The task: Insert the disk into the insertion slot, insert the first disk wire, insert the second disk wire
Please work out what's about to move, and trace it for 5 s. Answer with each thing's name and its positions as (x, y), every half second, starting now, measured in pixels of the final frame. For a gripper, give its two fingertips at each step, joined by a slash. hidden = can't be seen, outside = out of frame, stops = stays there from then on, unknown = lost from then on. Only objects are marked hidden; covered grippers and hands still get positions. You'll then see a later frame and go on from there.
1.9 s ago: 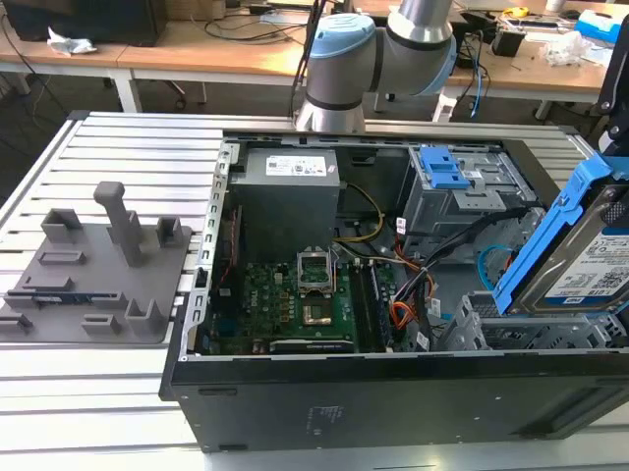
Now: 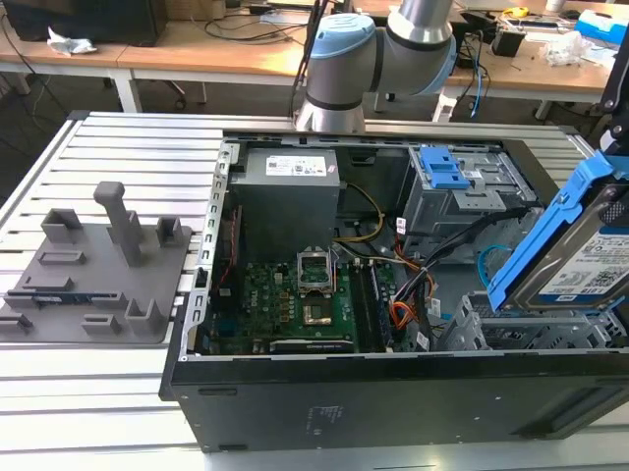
hard disk in blue caddy: (601, 240) (599, 239) (598, 237) (596, 235) (594, 232) (592, 231) (590, 230) (588, 233) (587, 235) stops
gripper: (592, 188)/(614, 216) (591, 186)/(611, 215) (590, 186)/(611, 214) (588, 184)/(608, 212) (586, 180)/(606, 208) (584, 177)/(603, 204) (580, 181)/(599, 208) (575, 186)/(595, 212) stops

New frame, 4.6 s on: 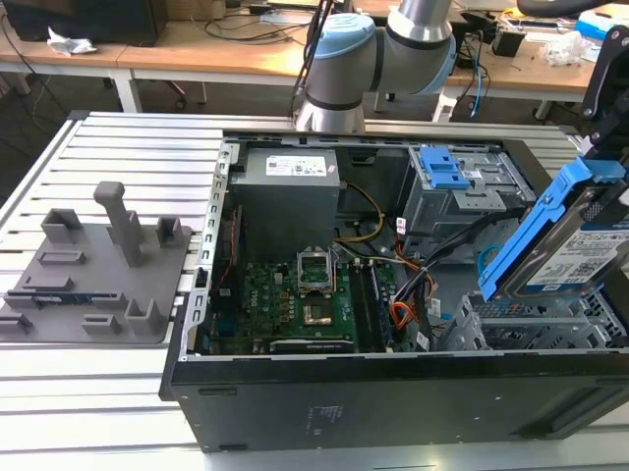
hard disk in blue caddy: (585, 237) (584, 238) (583, 239) (583, 239) (581, 240) (580, 242) (579, 244) (578, 246) stops
gripper: (573, 188)/(593, 215) (573, 190)/(592, 216) (572, 191)/(590, 217) (572, 191)/(590, 217) (570, 193)/(588, 219) (569, 194)/(587, 221) (567, 197)/(585, 223) (566, 198)/(584, 224) (565, 200)/(583, 226) stops

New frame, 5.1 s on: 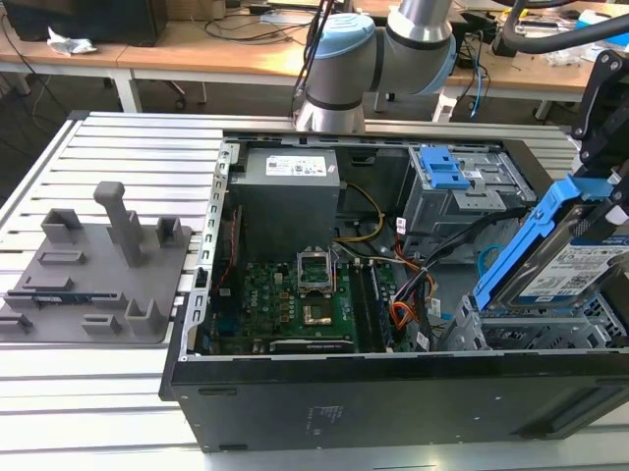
hard disk in blue caddy: (576, 250) (573, 254) (569, 259) (566, 263) (545, 287) (520, 315) (505, 332) stops
gripper: (565, 204)/(582, 231) (563, 207)/(580, 234) (559, 212)/(576, 238) (552, 222)/(568, 248) (545, 231)/(560, 258) (539, 235)/(557, 268) (536, 225)/(565, 276) (536, 225)/(565, 276) (536, 225)/(565, 276) (536, 225)/(565, 276) (548, 226)/(578, 276)

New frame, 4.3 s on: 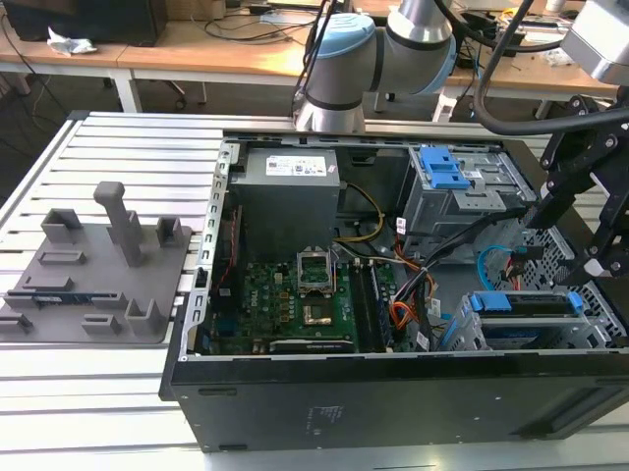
gripper: (536, 225)/(565, 276) (539, 225)/(568, 276) (555, 226)/(585, 276) (563, 232)/(591, 282) (568, 241)/(602, 288) (564, 236)/(600, 277) (551, 218)/(583, 253) (540, 203)/(568, 233) (532, 192)/(558, 219) (533, 196)/(549, 211) (530, 208)/(541, 220)

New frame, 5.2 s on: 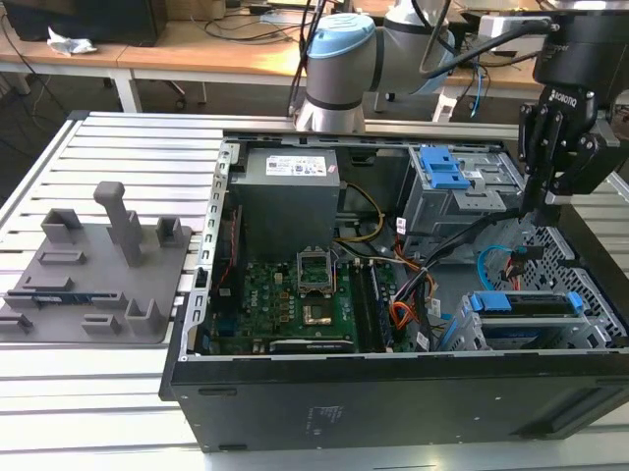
gripper: (528, 211)/(539, 223) (524, 218)/(535, 230) (526, 225)/(537, 237) (527, 232)/(538, 243) (526, 232)/(538, 244) (523, 232)/(534, 243) (523, 236)/(534, 247) (521, 239)/(532, 249) stops

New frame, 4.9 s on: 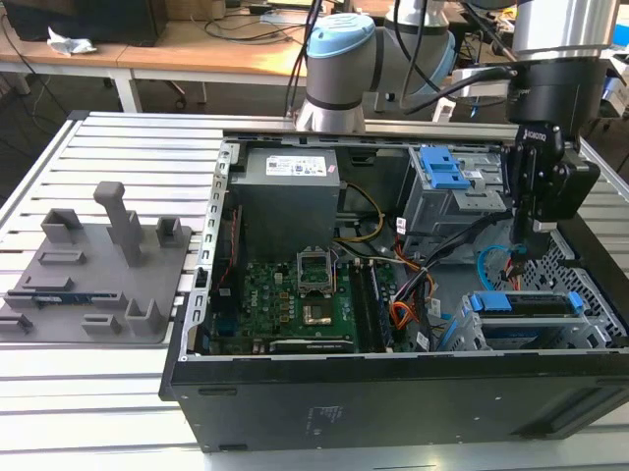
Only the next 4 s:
gripper: (521, 241)/(533, 250) (522, 242)/(533, 251) (522, 242)/(533, 251) (526, 245)/(529, 248) (536, 246)/(540, 248) (534, 248)/(538, 250) (528, 246)/(531, 249) (537, 255)/(540, 259) (542, 255)/(545, 259)

